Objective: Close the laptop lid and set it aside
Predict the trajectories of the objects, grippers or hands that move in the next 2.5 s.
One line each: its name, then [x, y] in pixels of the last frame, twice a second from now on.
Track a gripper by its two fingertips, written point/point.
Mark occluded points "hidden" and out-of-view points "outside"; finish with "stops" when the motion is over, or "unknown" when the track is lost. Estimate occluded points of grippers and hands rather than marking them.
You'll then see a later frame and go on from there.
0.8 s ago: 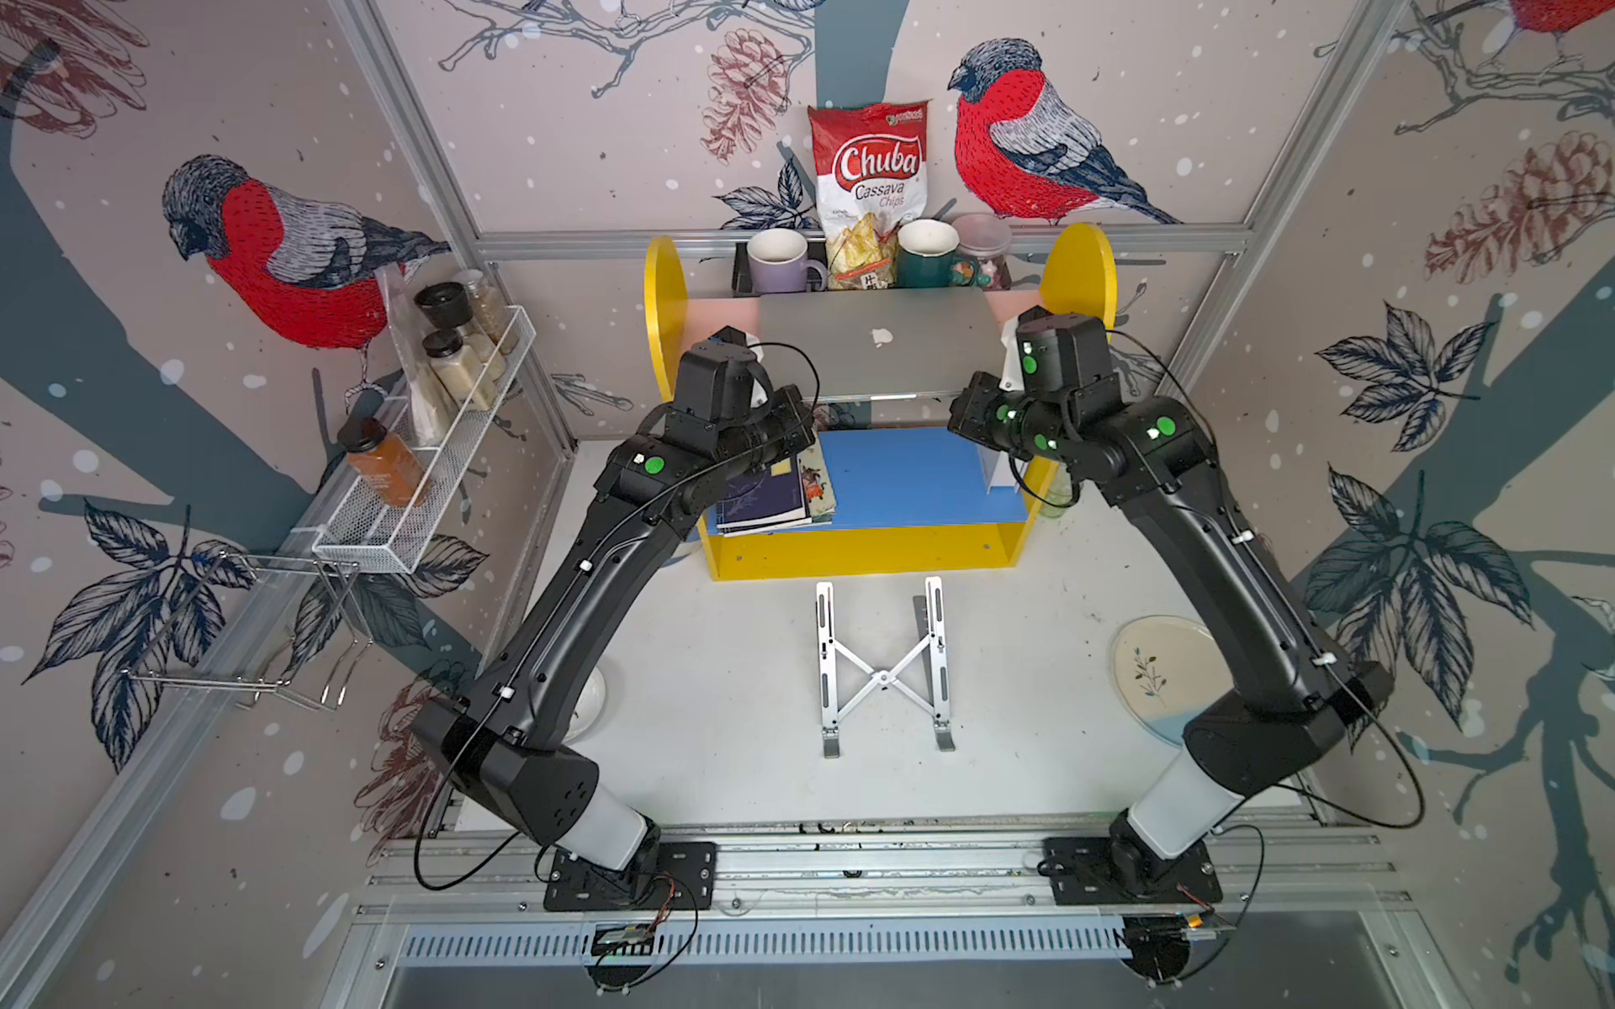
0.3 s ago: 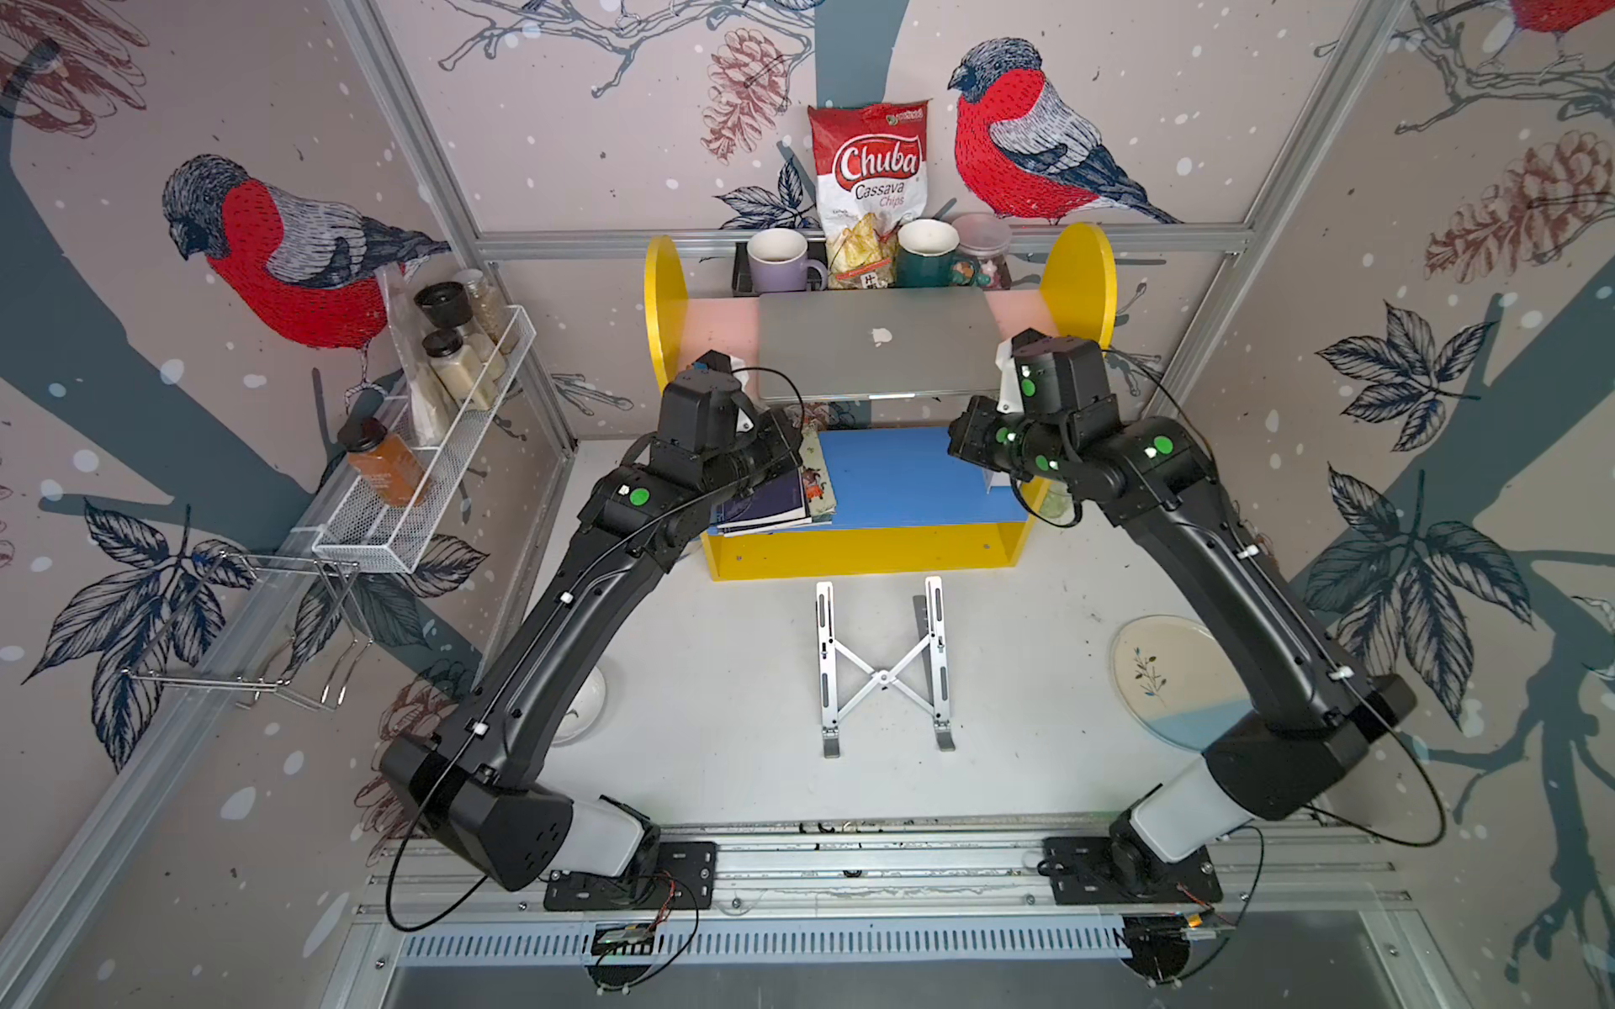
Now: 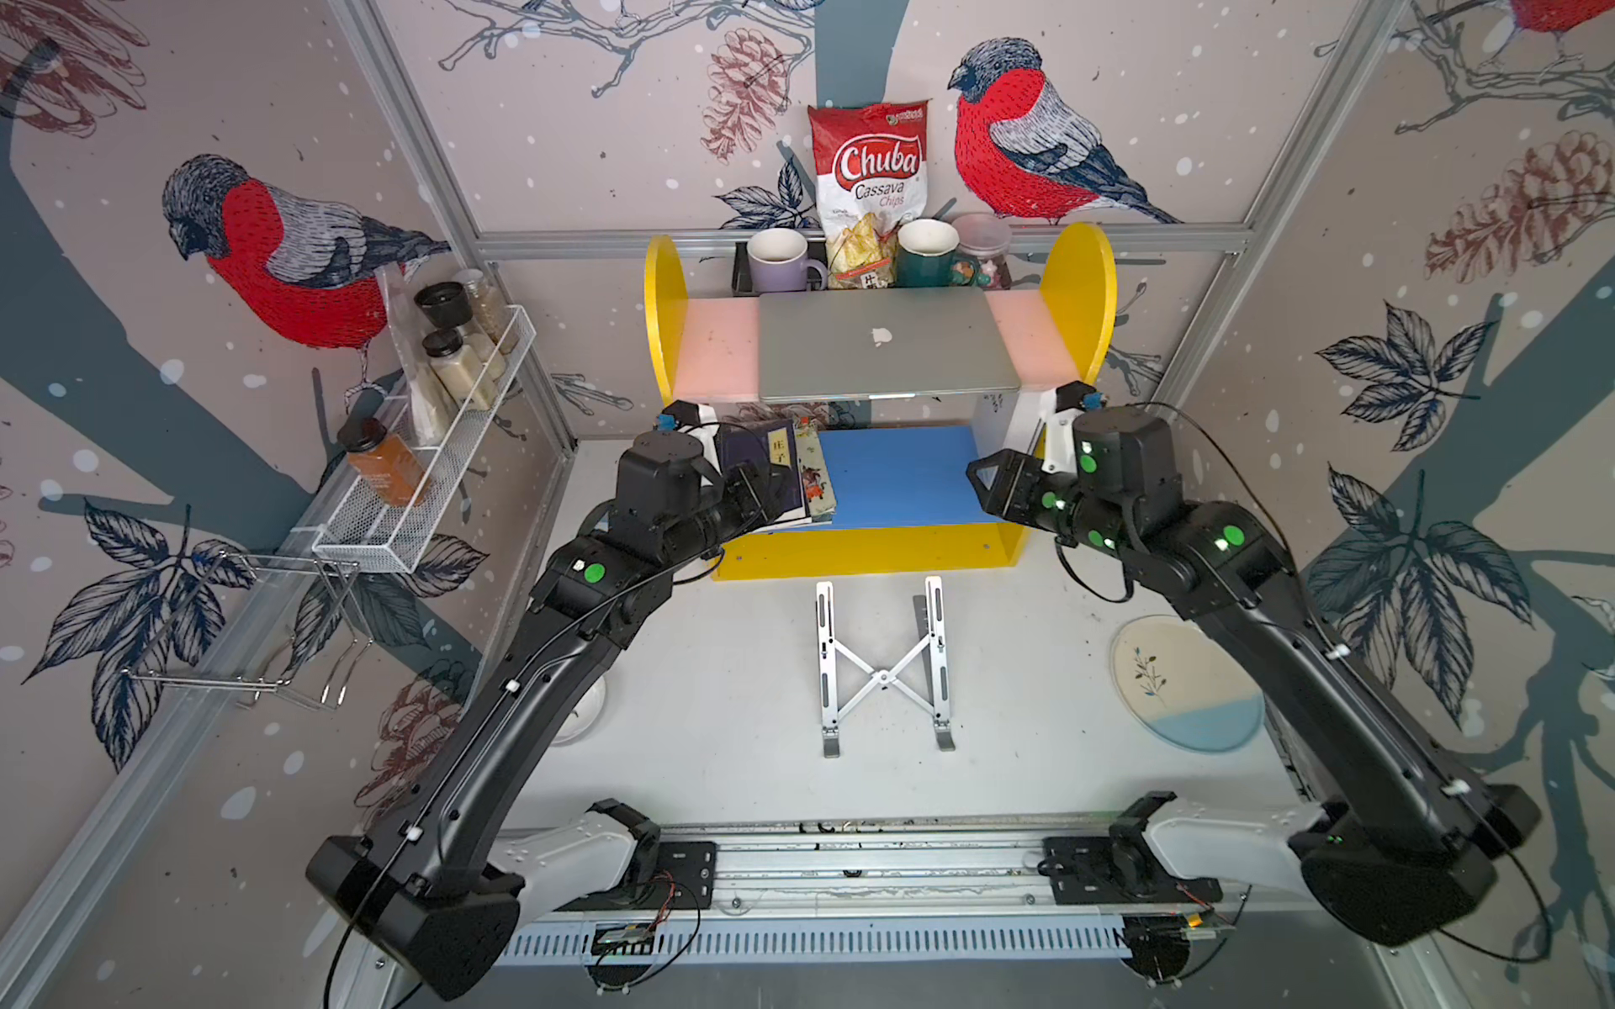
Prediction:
robot's left gripper: [759, 486]/[789, 472] [695, 565]/[757, 557] [633, 628]/[704, 625] [616, 627]/[680, 619] [632, 567]/[693, 564] [626, 569]/[687, 564]
robot's right gripper: [968, 469]/[1003, 480] [1016, 530]/[1086, 542] [1078, 589]/[1155, 603] [1085, 576]/[1153, 596] [1072, 550]/[1137, 568] [1073, 558]/[1138, 577]

